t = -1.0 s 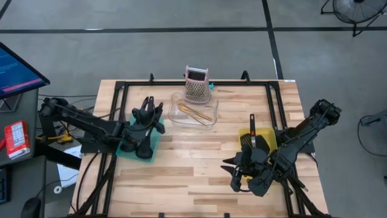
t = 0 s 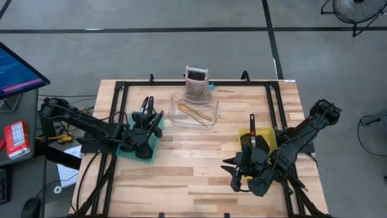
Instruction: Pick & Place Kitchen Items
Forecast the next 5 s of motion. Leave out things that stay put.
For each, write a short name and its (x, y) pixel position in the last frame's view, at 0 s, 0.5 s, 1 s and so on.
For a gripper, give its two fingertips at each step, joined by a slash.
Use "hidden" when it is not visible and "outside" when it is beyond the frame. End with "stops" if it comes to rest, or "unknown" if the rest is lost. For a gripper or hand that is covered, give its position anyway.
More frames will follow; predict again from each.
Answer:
robot's left gripper: (157, 114)/(161, 116) (155, 111)/(162, 116) (161, 121)/(161, 124) (135, 126)/(135, 126) (139, 115)/(139, 115) (139, 115)/(139, 115) (140, 122)/(140, 122) (140, 125)/(140, 125) (145, 131)/(145, 131) (146, 138)/(146, 138) (149, 138)/(149, 138)
robot's right gripper: (221, 166)/(223, 161) (221, 166)/(223, 161) (221, 166)/(223, 161) (221, 166)/(223, 161) (217, 163)/(219, 158) (233, 132)/(233, 126) (244, 122)/(244, 120) (240, 128)/(240, 128) (243, 127)/(243, 127) (254, 136)/(254, 136) (250, 139)/(250, 139)

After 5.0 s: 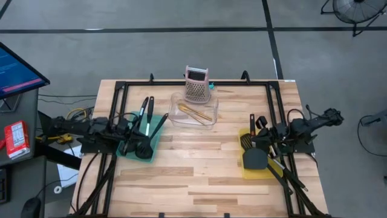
robot's left gripper: (149, 138)/(149, 138) (150, 137)/(150, 137) (151, 118)/(151, 118) (151, 122)/(151, 122) (152, 130)/(152, 130) stops

